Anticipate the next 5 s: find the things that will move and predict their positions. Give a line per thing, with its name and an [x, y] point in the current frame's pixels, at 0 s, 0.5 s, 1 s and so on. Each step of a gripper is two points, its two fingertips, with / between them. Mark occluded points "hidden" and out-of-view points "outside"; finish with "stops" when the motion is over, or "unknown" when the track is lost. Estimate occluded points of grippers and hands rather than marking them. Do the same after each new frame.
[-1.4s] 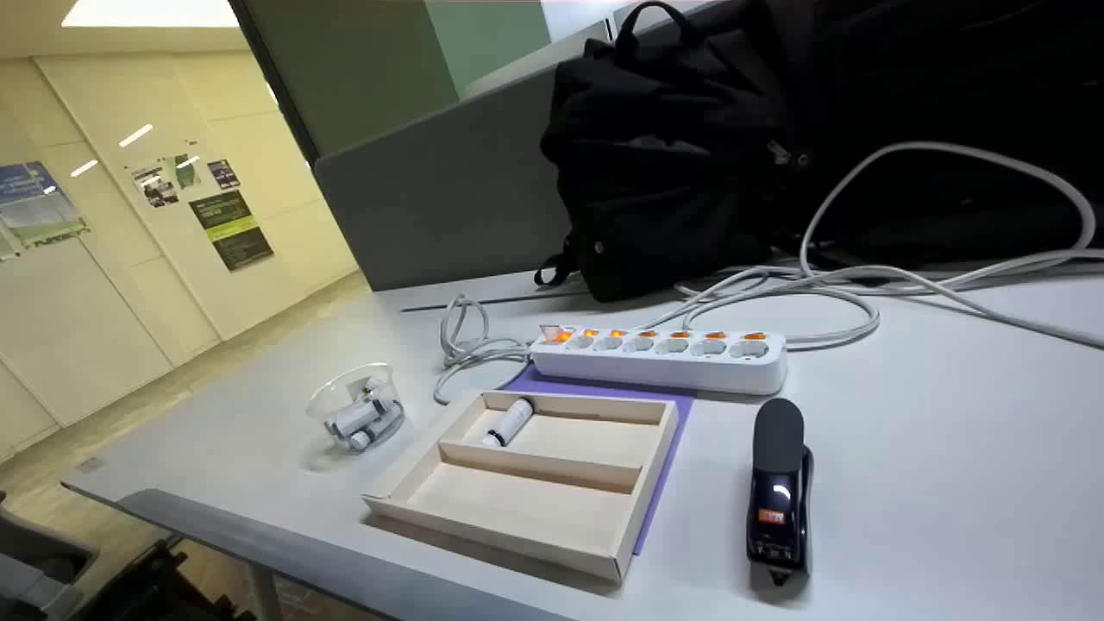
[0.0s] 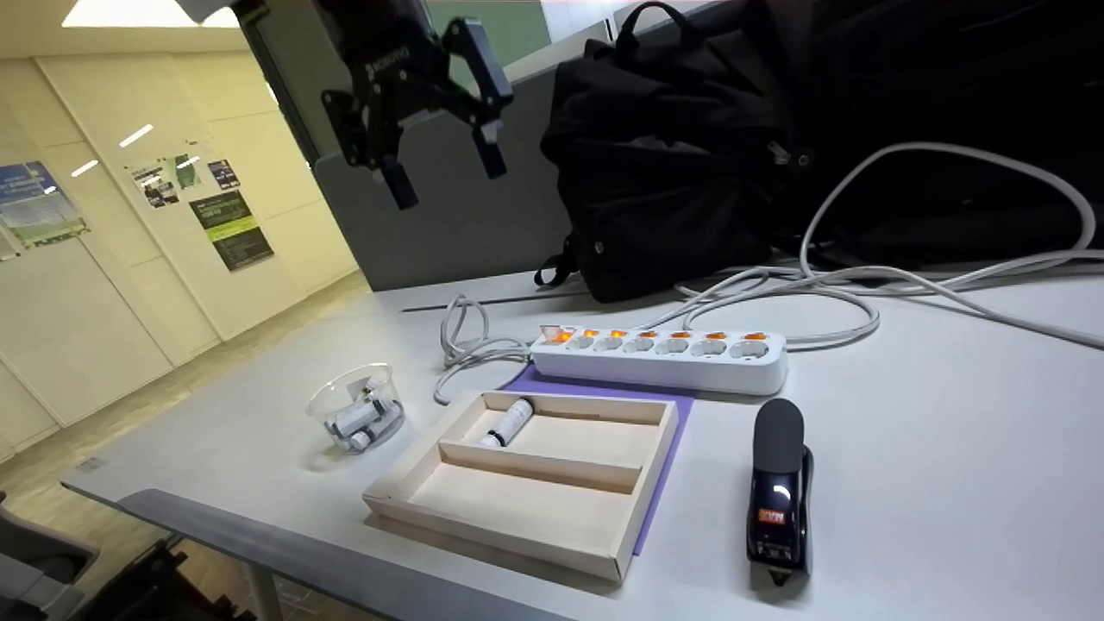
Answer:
small white cylindrical bottle: [509, 423] [509, 423] [509, 423] [509, 423] [509, 423] [515, 425] [509, 381] [444, 339] [365, 326] [323, 331] [339, 373]
gripper: [497, 173]/[414, 203] [504, 209]/[422, 235] [548, 306]/[471, 325] [552, 404]/[480, 414] [543, 439]/[484, 446] [535, 437]/[512, 440] [527, 399]/[521, 401] [460, 322]/[454, 323] [364, 335]/[358, 335] [335, 357]/[328, 357] [341, 376]/[317, 376]

